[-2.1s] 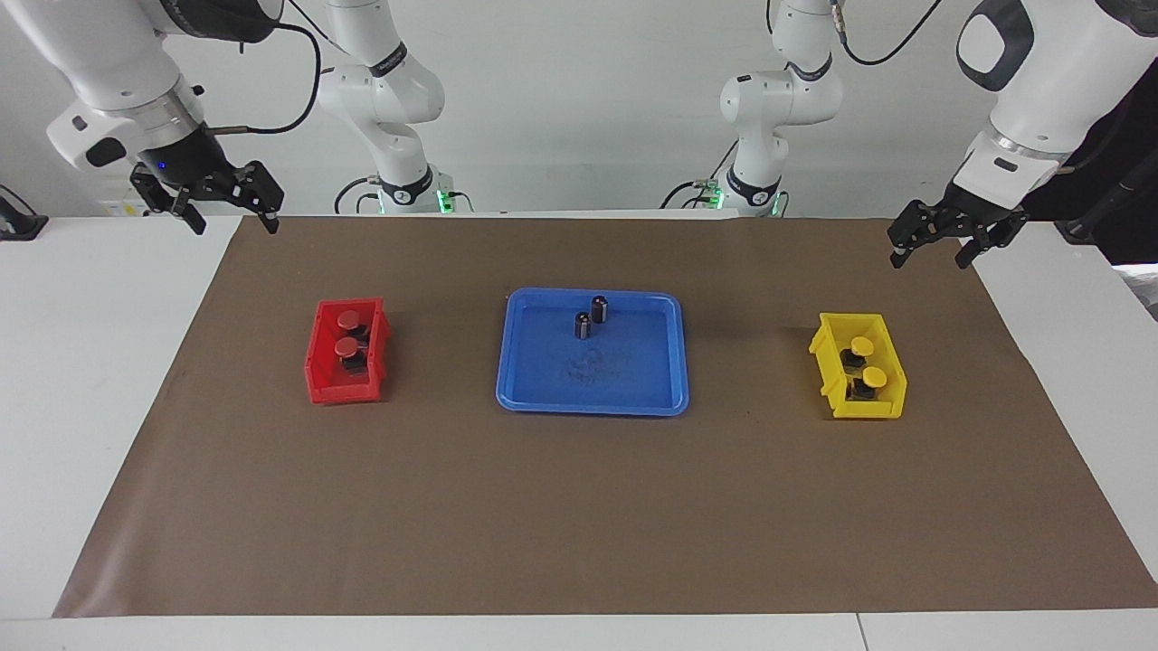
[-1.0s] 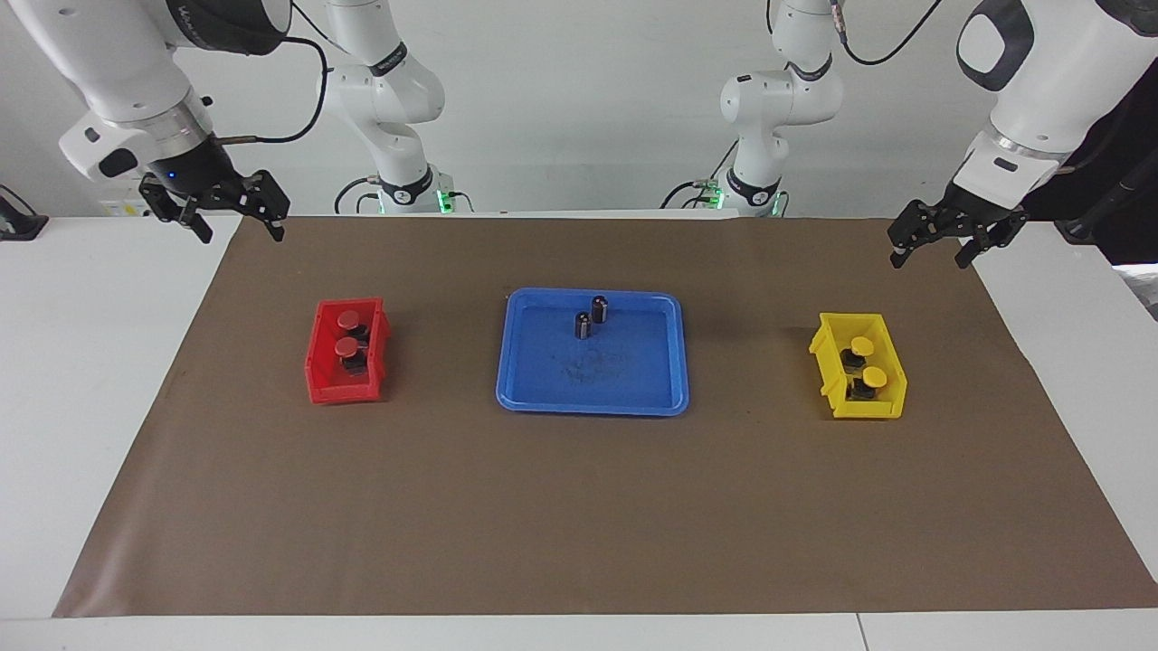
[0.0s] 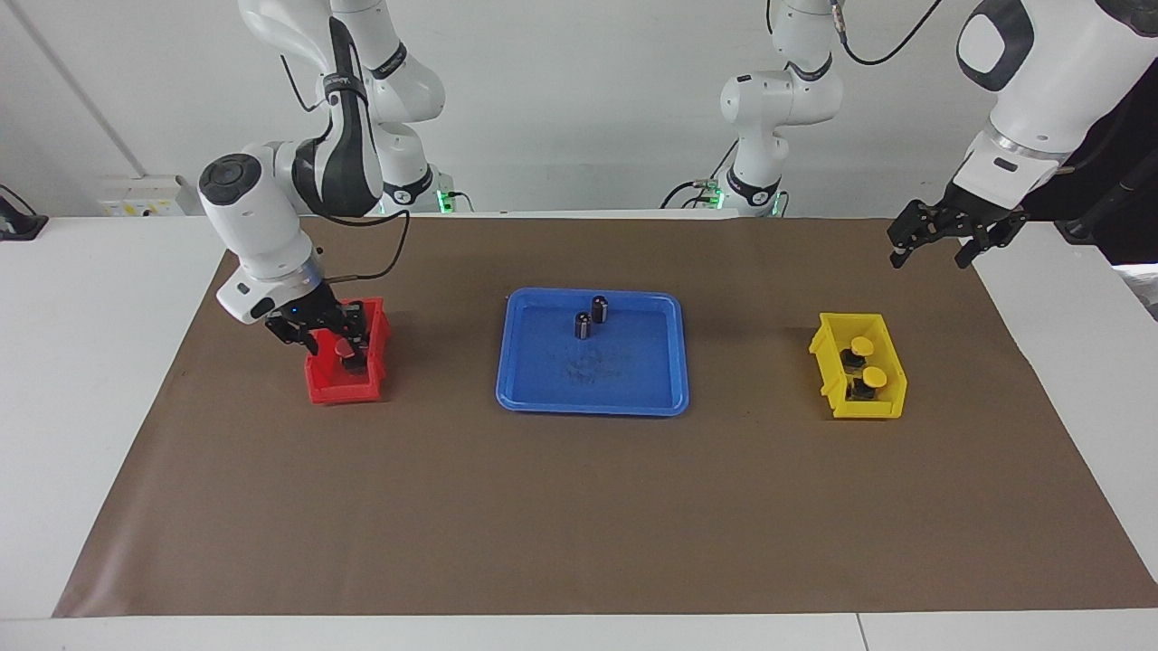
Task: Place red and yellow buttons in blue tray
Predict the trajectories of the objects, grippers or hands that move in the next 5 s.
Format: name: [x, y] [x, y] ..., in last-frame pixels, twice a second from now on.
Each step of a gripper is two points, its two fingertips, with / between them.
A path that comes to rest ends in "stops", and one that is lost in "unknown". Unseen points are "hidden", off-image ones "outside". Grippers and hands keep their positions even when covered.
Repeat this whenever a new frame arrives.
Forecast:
red push button: [349, 354] [349, 354] [349, 354] [344, 347] [391, 339] [520, 345] [580, 357] stops
robot's left gripper: [900, 263]/[961, 263] [900, 263]/[961, 263] [900, 263]/[961, 263] [900, 263]/[961, 263] [900, 263]/[961, 263] [900, 263]/[961, 263] [882, 315]/[940, 314] [871, 373]/[915, 371] [861, 378]/[901, 376] [855, 377]/[893, 376] [870, 372]/[892, 371]
robot's right gripper: [316, 352]/[354, 349] [327, 354]/[361, 351] [334, 353]/[365, 351] [334, 349]/[357, 347] [358, 326]/[384, 325] [531, 337]/[555, 338] [575, 355]/[597, 356] [565, 359]/[601, 362] [441, 331]/[498, 336] [324, 296]/[376, 292] [325, 309]/[364, 304]

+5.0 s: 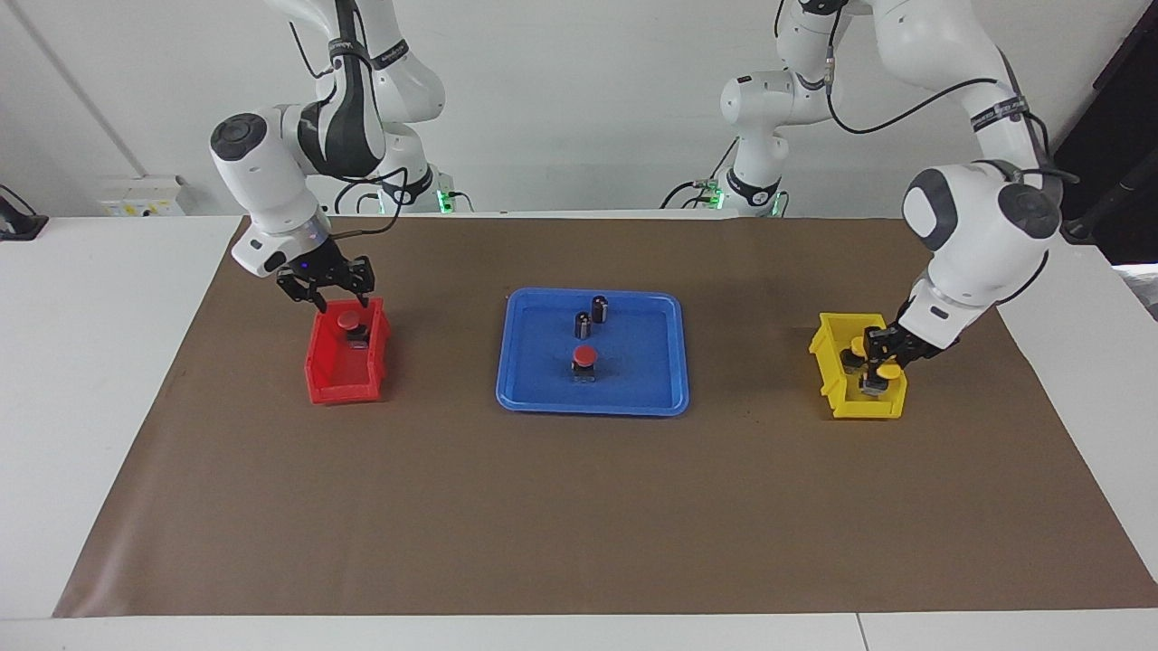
red push button: [353, 327] [353, 327] [353, 327] [353, 327] [351, 326] [338, 321] [423, 325] [464, 337] [500, 348] [530, 358] [530, 358]
yellow push button: [879, 378] [800, 354] [653, 356] [627, 363] stops
robot's left gripper: [872, 370]/[895, 369] [757, 344]/[782, 343] [643, 347]/[666, 348] [616, 355]/[637, 355] [634, 345]/[686, 341] [819, 362]/[872, 357] [862, 359]/[899, 356] [853, 349]/[888, 346] [844, 348]/[878, 345] [850, 348]/[871, 347] [863, 334]/[886, 333]
robot's right gripper: [325, 310]/[364, 305] [331, 326]/[364, 322] [329, 327]/[360, 322] [332, 328]/[362, 323] [336, 326]/[362, 323] [326, 320]/[348, 316] [403, 319]/[428, 318] [512, 348]/[536, 348] [516, 354]/[538, 354] [512, 352]/[544, 352] [432, 331]/[489, 335]

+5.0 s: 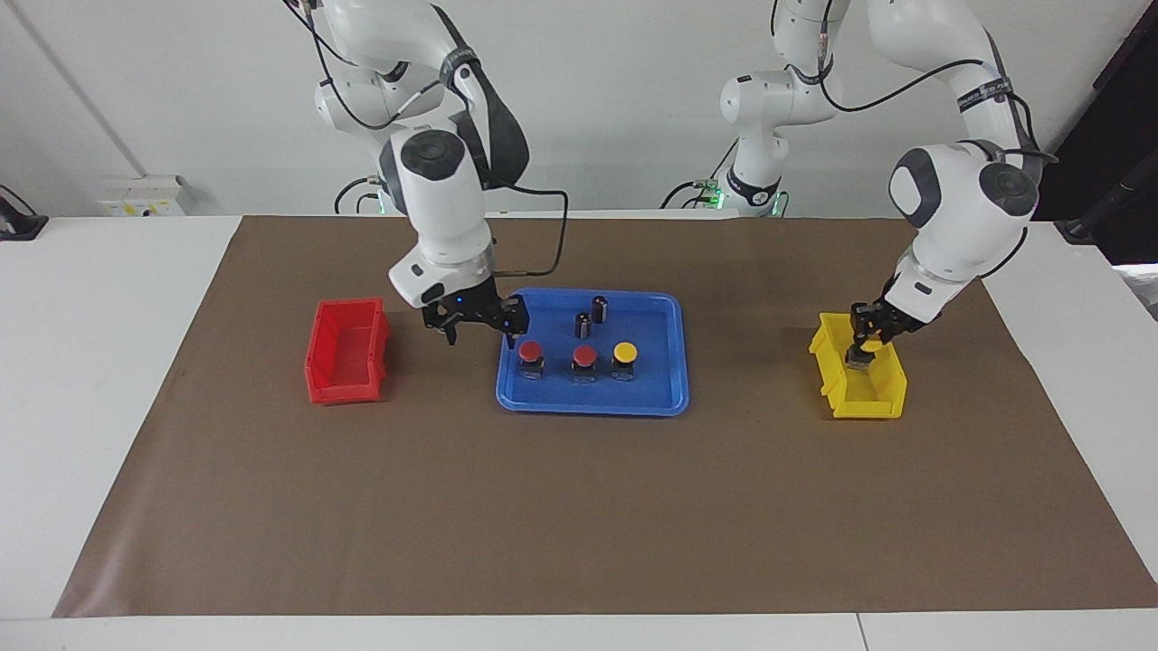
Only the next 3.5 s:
yellow push button: [863, 353] [753, 323] [676, 343] [659, 356] stops
robot's left gripper: [862, 340]/[883, 339] [738, 312]/[762, 310] [666, 334]/[687, 332] [647, 348]/[668, 346] [650, 351]/[671, 349] [645, 353]/[678, 348] [666, 358]/[714, 350] [780, 332]/[838, 331]
robot's right gripper: [446, 338]/[502, 342] [305, 257]/[367, 265] [223, 217]/[287, 221] [225, 228]/[289, 233] stops

